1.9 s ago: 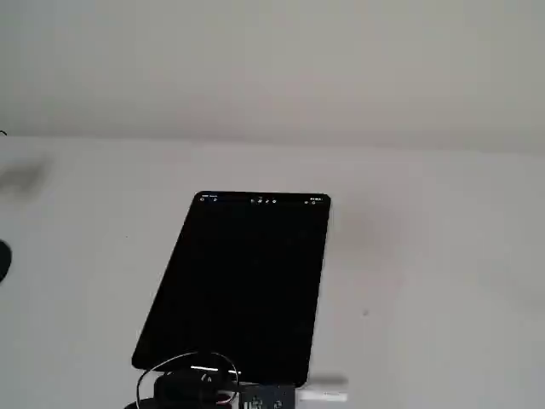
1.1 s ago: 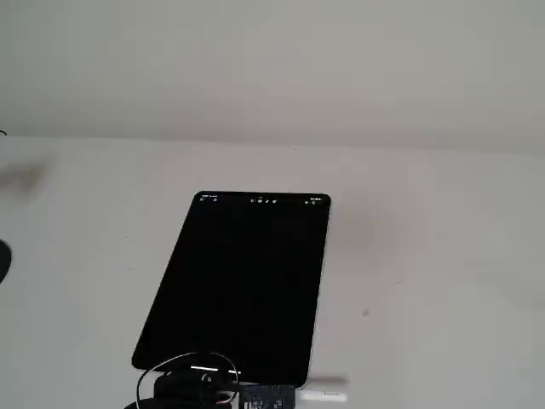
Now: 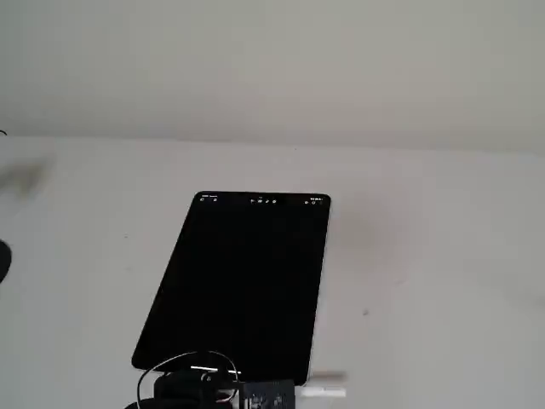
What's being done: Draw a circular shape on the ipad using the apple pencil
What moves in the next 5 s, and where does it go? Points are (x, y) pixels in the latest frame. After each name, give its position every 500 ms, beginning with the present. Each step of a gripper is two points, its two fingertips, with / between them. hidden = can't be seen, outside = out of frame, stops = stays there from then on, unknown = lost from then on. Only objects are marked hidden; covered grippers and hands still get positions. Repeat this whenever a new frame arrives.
white Apple Pencil: (278, 391) (243, 272) (250, 207) (263, 204) (261, 207) (242, 211) (232, 217) (237, 220) (246, 213) (254, 208) (262, 204)
black robot gripper: (254, 395)/(254, 386) (234, 292)/(225, 285) (252, 230)/(242, 228) (266, 227)/(255, 226) (267, 229)/(256, 229) (251, 234)/(240, 235) (242, 241)/(231, 243) (247, 245)/(236, 246) (258, 236)/(247, 238) (262, 230)/(252, 230) (262, 225)/(253, 222)

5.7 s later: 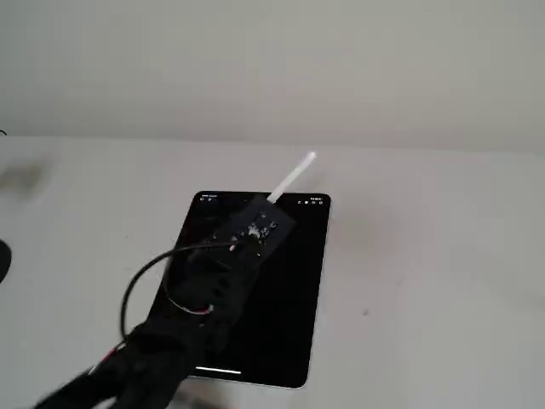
white Apple Pencil: (272, 199) (276, 268) (279, 337) (284, 397) (285, 402) stops
black robot gripper: (261, 218)/(254, 211) (258, 280)/(253, 272) (254, 342)/(253, 332) (256, 399)/(257, 389) (258, 404)/(259, 395) stops

